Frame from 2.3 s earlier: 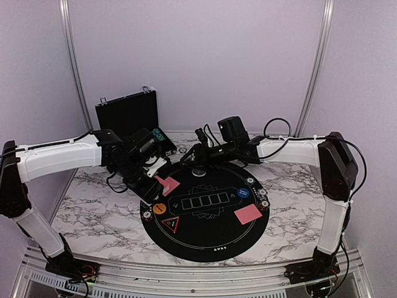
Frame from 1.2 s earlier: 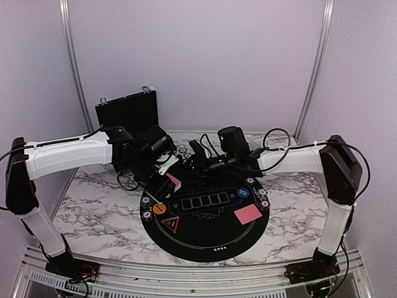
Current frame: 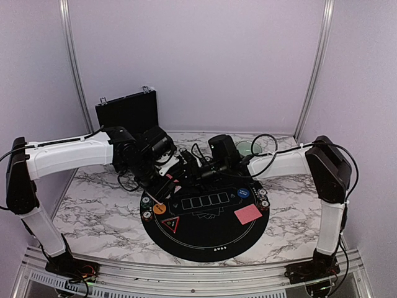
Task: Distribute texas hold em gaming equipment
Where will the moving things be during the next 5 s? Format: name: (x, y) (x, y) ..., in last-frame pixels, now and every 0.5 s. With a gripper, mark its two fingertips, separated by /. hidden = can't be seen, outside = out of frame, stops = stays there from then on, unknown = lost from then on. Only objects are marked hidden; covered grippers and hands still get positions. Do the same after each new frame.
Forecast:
right gripper: (168, 176)/(174, 183) (169, 176)/(174, 182) (170, 176)/(175, 182) (171, 177)/(175, 181) (174, 177)/(177, 180) (177, 176)/(181, 179) (179, 175)/(184, 180) (180, 175)/(184, 181) (178, 175)/(182, 182) (179, 177)/(181, 180) (181, 176)/(182, 178)

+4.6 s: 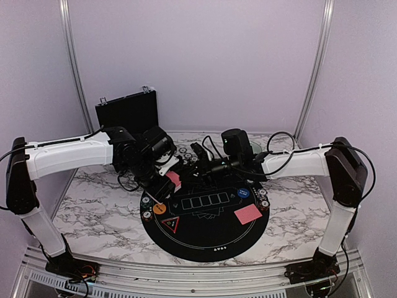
red-backed playing card: (171, 181) (172, 180) (178, 174) (196, 169) (215, 163) (217, 167) (219, 171) stops
right gripper: (179, 177)/(181, 180) (181, 176)/(182, 178) (191, 168)/(192, 170) (208, 164)/(209, 166) (226, 159)/(227, 161) (228, 163)/(229, 164) (229, 166)/(230, 168) (228, 163)/(230, 165) (227, 160)/(233, 164) (228, 161)/(234, 165) (221, 158)/(226, 164)

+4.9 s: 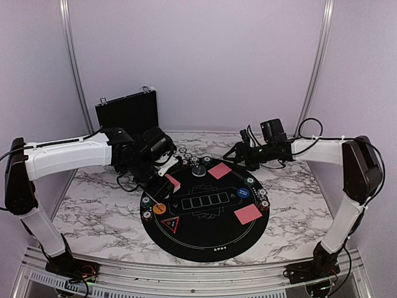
deck of red-backed cards: (166, 187) (170, 187) (174, 188) stops
red-backed playing card: (167, 184) (172, 184) (176, 186) (177, 185) (177, 185) (178, 185) (178, 184) (180, 183) stops
left gripper: (171, 191)/(167, 174) (176, 191)/(171, 175) (179, 192)/(175, 176) stops
right gripper: (223, 156)/(229, 162) (204, 173)/(210, 180) (188, 179)/(193, 186) (181, 180)/(187, 187) (178, 180)/(182, 186) (178, 182)/(181, 185) (180, 181)/(182, 184) (182, 180)/(185, 184) (183, 178)/(187, 184) (182, 175)/(188, 182) (186, 172)/(193, 179)

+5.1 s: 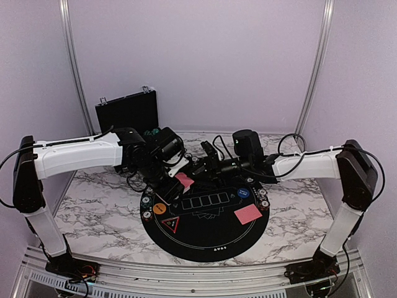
red-backed playing card: (181, 182) (181, 182) (181, 182) (182, 181) (183, 181) (187, 179) (193, 177) (216, 178) (240, 200) (248, 213) (249, 218)
right gripper: (187, 172)/(194, 179) (187, 175)/(191, 180) (187, 179)/(189, 181) (189, 178)/(190, 180) (191, 178)/(192, 180) (196, 175)/(197, 177) (205, 172)/(206, 174) (228, 174)/(229, 176) (251, 195)/(251, 197) (258, 209)/(259, 211) (260, 215)/(262, 219)

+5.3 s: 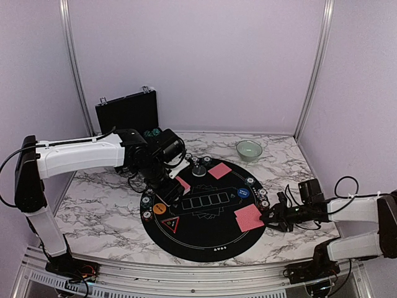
right gripper: (260, 217)/(264, 223) (258, 206)/(264, 213) (237, 192)/(243, 199) (209, 182)/(215, 189) (190, 179)/(196, 186) (182, 180)/(188, 188) (179, 182)/(183, 187) (179, 182)/(182, 186) (181, 182)/(183, 185) (183, 178)/(187, 183) (183, 176)/(189, 183)

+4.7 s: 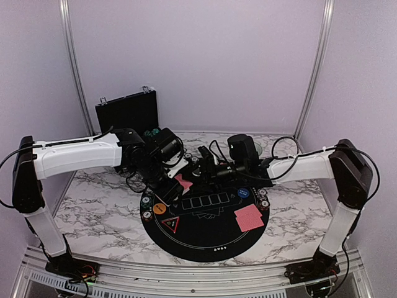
red-backed playing card: (180, 184) (180, 183) (180, 183) (180, 183) (181, 183) (181, 183) (181, 183) (181, 183) (172, 190) (155, 202) (154, 203)
right gripper: (184, 176)/(189, 183) (183, 177)/(188, 183) (182, 178)/(187, 184) (183, 180)/(185, 184) (184, 180)/(186, 182) (185, 177)/(189, 181) (185, 175)/(191, 181) (185, 178)/(188, 182) (184, 181)/(188, 185) (184, 184)/(189, 188) (177, 196)/(184, 202)

